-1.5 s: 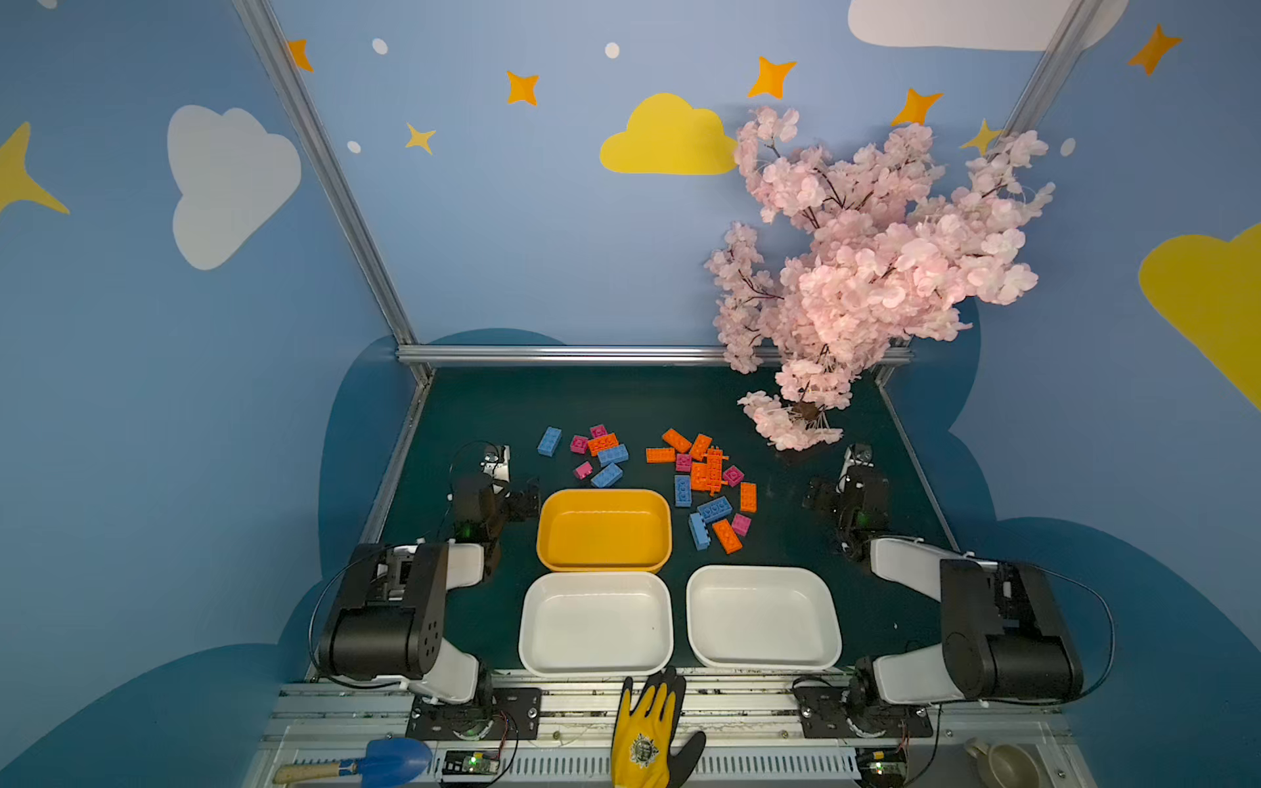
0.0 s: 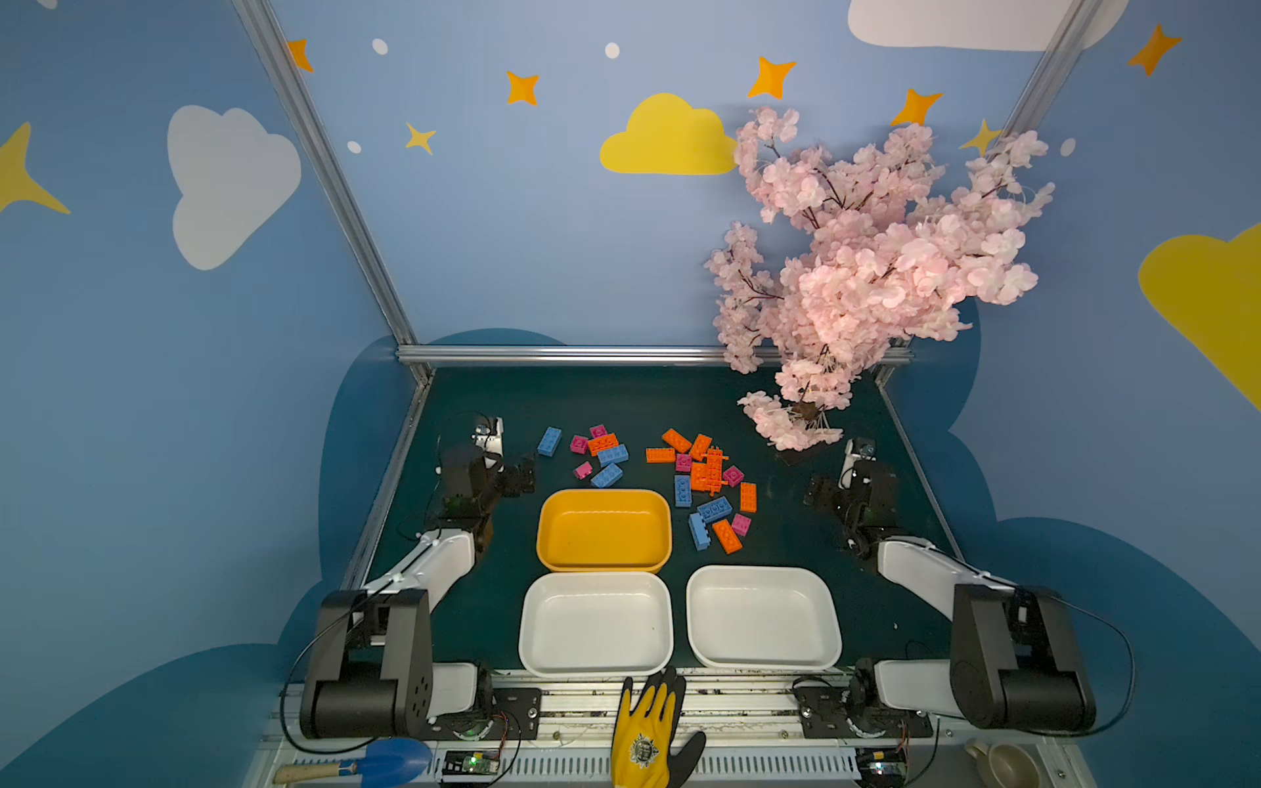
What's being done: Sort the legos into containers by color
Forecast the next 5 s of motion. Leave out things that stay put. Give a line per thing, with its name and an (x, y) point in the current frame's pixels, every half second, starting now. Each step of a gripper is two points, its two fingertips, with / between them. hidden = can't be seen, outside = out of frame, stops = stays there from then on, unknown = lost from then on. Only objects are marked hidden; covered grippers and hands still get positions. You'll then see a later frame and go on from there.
blue lego brick: (550, 441) (550, 441) (550, 441) (550, 441) (547, 441) (544, 443) (552, 461) (565, 531) stops
left gripper: (532, 465)/(532, 489) (531, 451)/(545, 464) (530, 438)/(559, 440) (533, 443)/(565, 445) (536, 445)/(558, 447) (534, 445)/(554, 447) (542, 463)/(562, 465) (555, 533)/(576, 535) (550, 520)/(586, 522) (553, 474)/(588, 476) (554, 454)/(587, 456)
right gripper: (812, 481)/(808, 502) (771, 474)/(771, 498) (729, 466)/(734, 493) (697, 493)/(713, 518) (692, 499)/(709, 524) (692, 497)/(709, 522) (698, 488)/(716, 515) (703, 483)/(719, 511) (705, 480)/(720, 507) (709, 469)/(723, 496) (710, 469)/(723, 497)

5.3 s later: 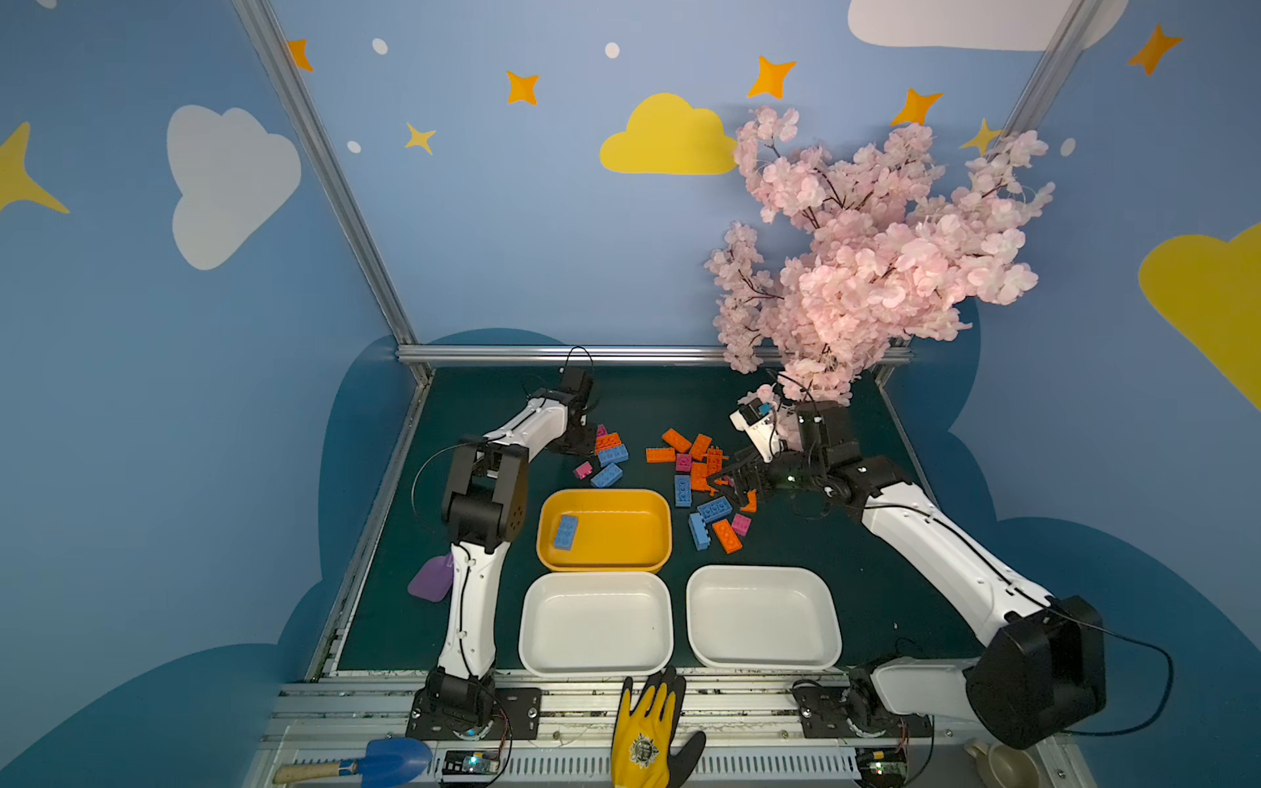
pink lego brick: (579, 445) hidden hidden (571, 585) (566, 606) stops
left gripper: (560, 449)/(593, 451) (565, 445)/(585, 447) (567, 466)/(587, 468) (564, 546)/(585, 548) (555, 603)/(578, 603) (553, 561)/(586, 561) (559, 498)/(595, 493) (565, 472)/(599, 464) (571, 470)/(599, 462) (574, 470)/(593, 464) (569, 471)/(589, 466)

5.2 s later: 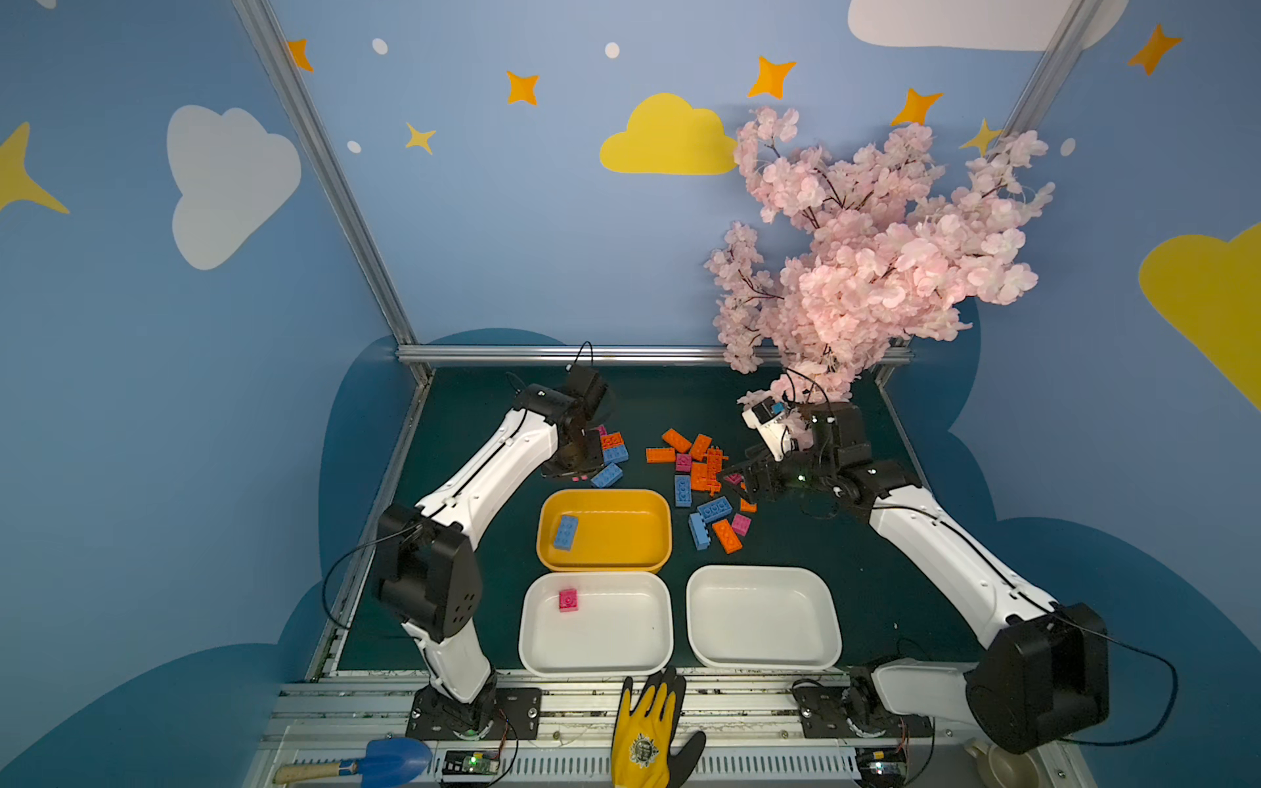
pink lego brick: (579, 473) (593, 577) (589, 601) stops
pink lego brick: (597, 431) (597, 431) (597, 431) (597, 431) (597, 431) (597, 431) (598, 431) (599, 431) (594, 431) (584, 451) (581, 550)
left gripper: (569, 473)/(589, 469) (582, 575)/(605, 575) (574, 586)/(601, 586) (563, 527)/(600, 527) (566, 462)/(600, 459) (577, 434)/(608, 431) (583, 426)/(611, 422) (587, 431)/(610, 427) (584, 431)/(604, 427) (574, 448)/(594, 446) (571, 544)/(593, 543)

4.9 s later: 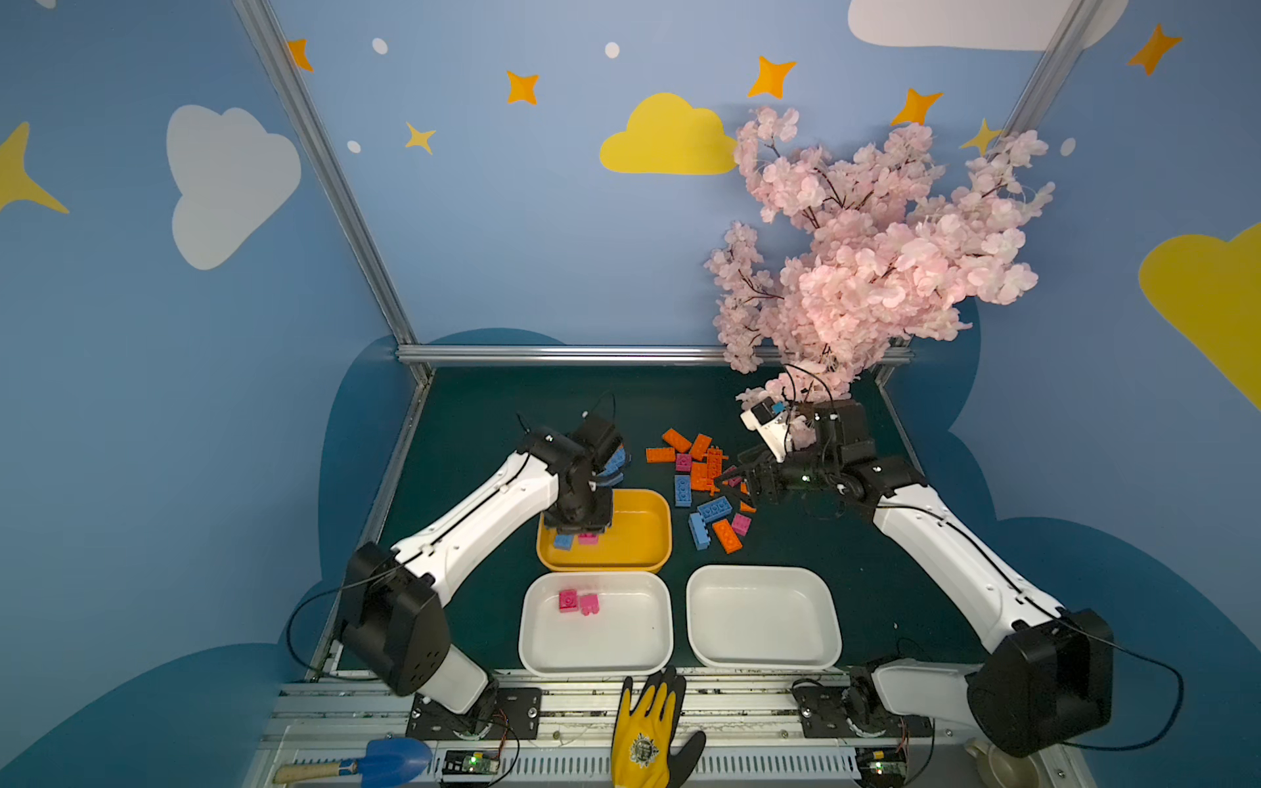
pink lego brick: (587, 536) (558, 605) (550, 625) stops
orange lego brick: hidden (605, 447) (605, 447) (605, 447) (605, 447) hidden (601, 447) (599, 445) (640, 469) (701, 550) (714, 597)
left gripper: (577, 530)/(599, 530) (546, 599)/(569, 597) (546, 567)/(581, 567) (557, 481)/(588, 489) (573, 457)/(597, 469) (588, 450)/(609, 462) (595, 441)/(609, 455) (593, 438)/(607, 452) (631, 465)/(643, 482) (688, 547)/(701, 565) (703, 582)/(720, 593)
right gripper: (717, 473)/(727, 496) (717, 481)/(729, 505) (720, 484)/(732, 508) (721, 485)/(733, 508) (723, 485)/(733, 508) (723, 485)/(733, 508) (723, 485)/(733, 508) (725, 485)/(735, 508) (732, 481)/(740, 507) (741, 487)/(746, 513) (746, 489)/(750, 514)

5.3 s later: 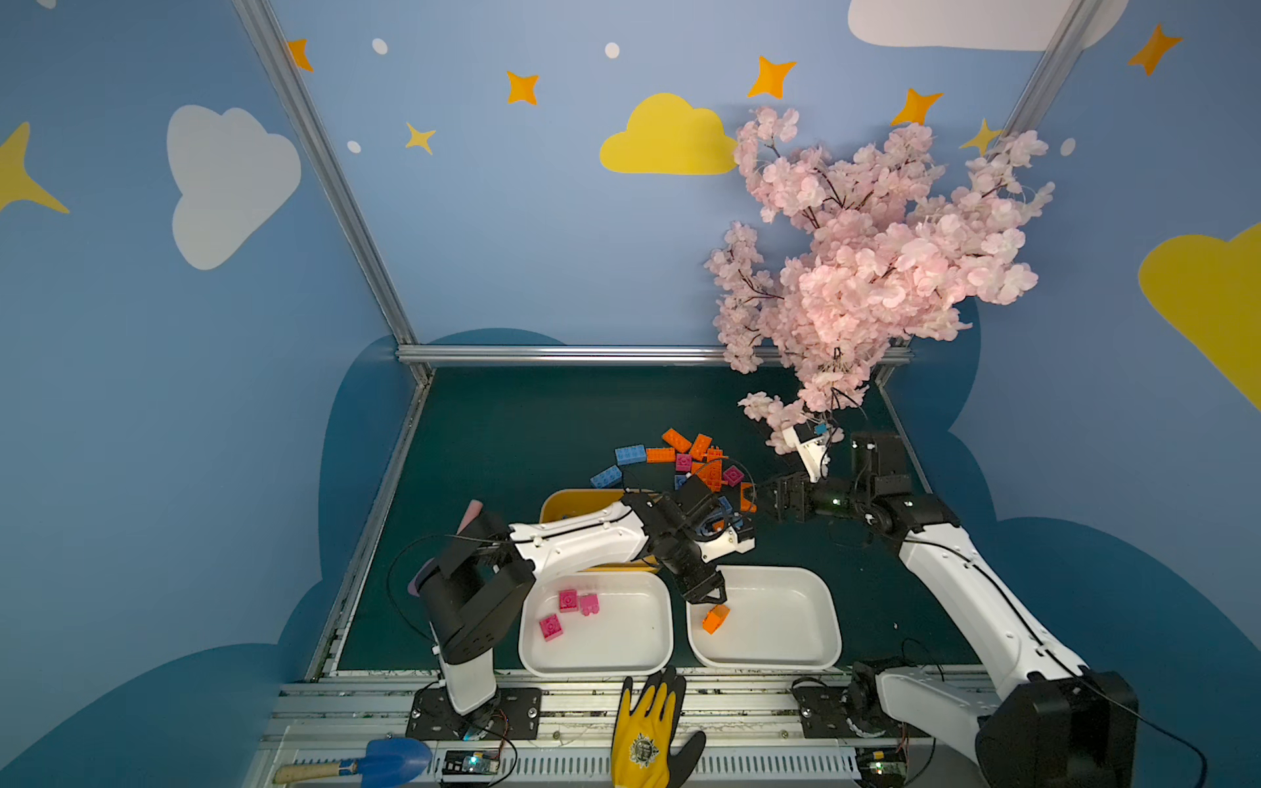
blue lego brick: (630, 455) hidden hidden (630, 455) (627, 452) (622, 450) (608, 489) (589, 534) stops
left gripper: (705, 595)/(725, 601) (670, 520)/(692, 536) (629, 473)/(650, 488) (619, 451)/(636, 469) (619, 446)/(633, 460) (614, 444)/(628, 457) (597, 485)/(614, 493) (576, 530)/(604, 534) (587, 484)/(620, 486) (597, 455)/(631, 455) (598, 465)/(633, 465)
right gripper: (749, 489)/(753, 514) (751, 492)/(755, 518) (739, 500)/(746, 524) (727, 502)/(735, 528) (727, 502)/(735, 528) (726, 500)/(734, 526) (723, 498)/(731, 524) (724, 499)/(732, 525) stops

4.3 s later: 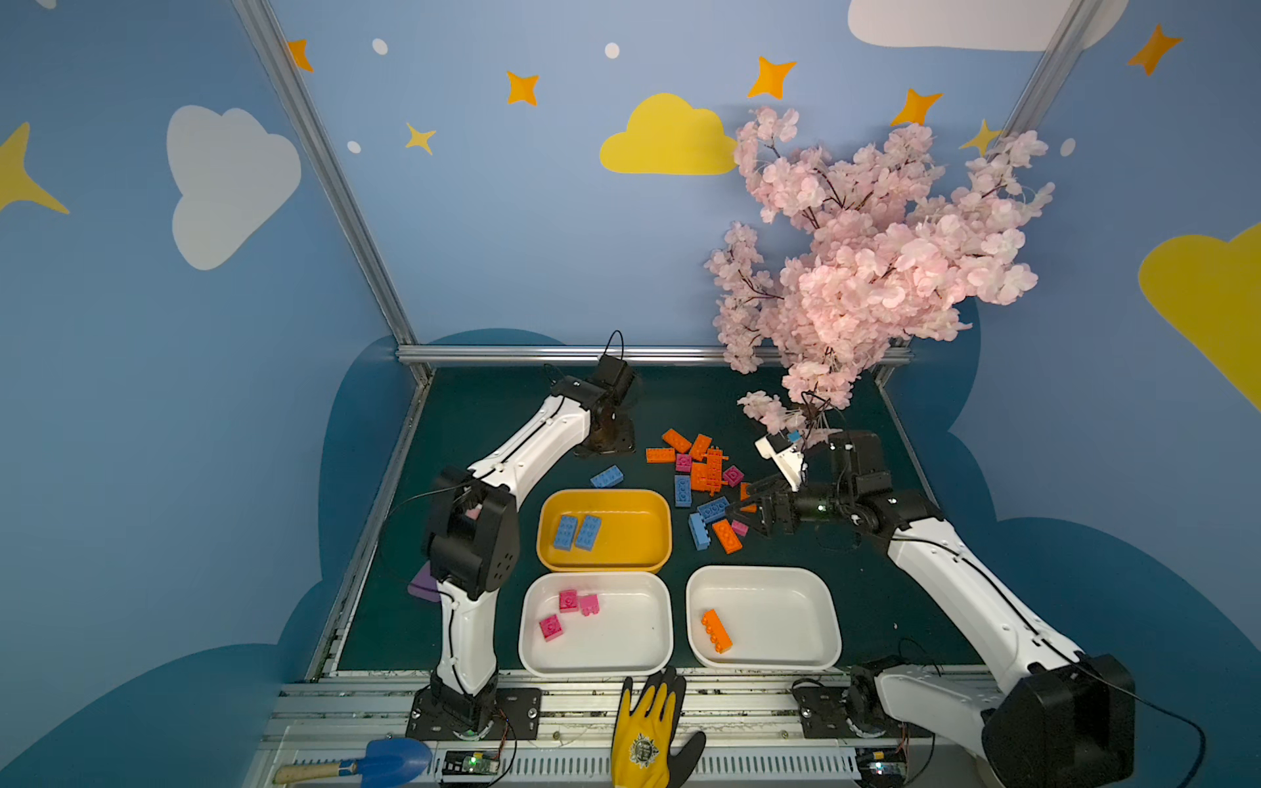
left gripper: (597, 451)/(630, 451) (598, 461)/(632, 461) (599, 471)/(634, 471) (606, 464)/(640, 464) (609, 463)/(639, 468) (605, 467)/(630, 477) (595, 465)/(617, 473) (591, 453)/(611, 459) (593, 452)/(616, 458) (593, 453)/(618, 459) (593, 463)/(613, 469)

